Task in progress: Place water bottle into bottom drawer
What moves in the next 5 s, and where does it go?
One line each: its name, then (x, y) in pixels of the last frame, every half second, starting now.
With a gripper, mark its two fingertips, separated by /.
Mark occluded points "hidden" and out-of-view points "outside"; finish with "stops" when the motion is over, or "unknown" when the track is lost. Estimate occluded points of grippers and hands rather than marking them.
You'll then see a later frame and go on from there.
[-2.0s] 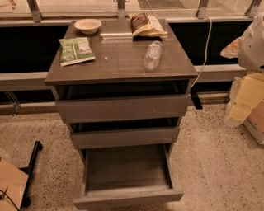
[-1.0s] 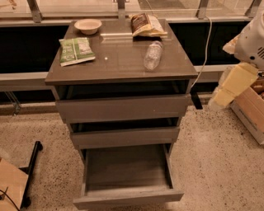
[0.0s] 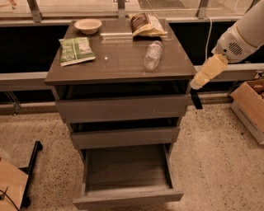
clear plastic water bottle: (153, 56) (153, 56) (153, 56) (153, 56) (153, 56) (153, 56) (153, 56) (153, 55) (152, 54) (148, 49) (149, 43)
robot gripper with yellow fingers: (194, 87)/(192, 84) (188, 83)/(186, 80) (182, 80)/(181, 77) (171, 68)/(169, 65) (161, 62)/(160, 59) (153, 61)/(152, 58) (146, 60)/(144, 57) (140, 60)/(139, 57) (138, 60)/(137, 57) (145, 57)/(147, 54) (150, 53)/(153, 49)

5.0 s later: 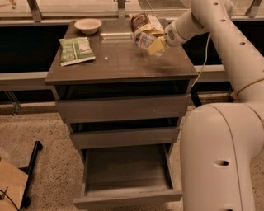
clear plastic water bottle: (149, 43) (155, 40) (154, 52) (149, 73) (145, 94) (142, 114) (139, 134) (132, 138) (130, 146) (131, 152) (129, 154)
robot gripper with yellow fingers: (150, 53)/(153, 49) (158, 51)/(160, 48) (159, 65)/(161, 61) (157, 88)/(158, 83) (154, 110)/(155, 104) (151, 129)/(152, 124) (148, 148)/(149, 143) (142, 151)/(143, 146) (139, 157)/(139, 152) (139, 163)/(139, 158) (136, 164)/(137, 160)

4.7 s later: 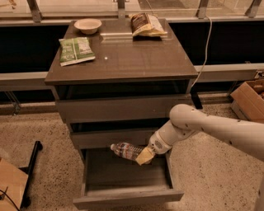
clear plastic water bottle: (131, 152) (128, 154) (126, 158) (126, 161) (127, 164) (129, 163) (130, 162) (130, 164) (130, 169) (131, 170) (132, 172)
robot gripper with yellow fingers: (139, 163)/(139, 159) (135, 165)/(136, 161) (132, 168)/(133, 163) (131, 170)/(133, 166) (133, 172)/(134, 168) (135, 170)/(136, 166) (136, 169)/(137, 165) (135, 171)/(136, 168) (134, 176)/(136, 172) (135, 179)/(136, 176) (135, 183)/(136, 179)

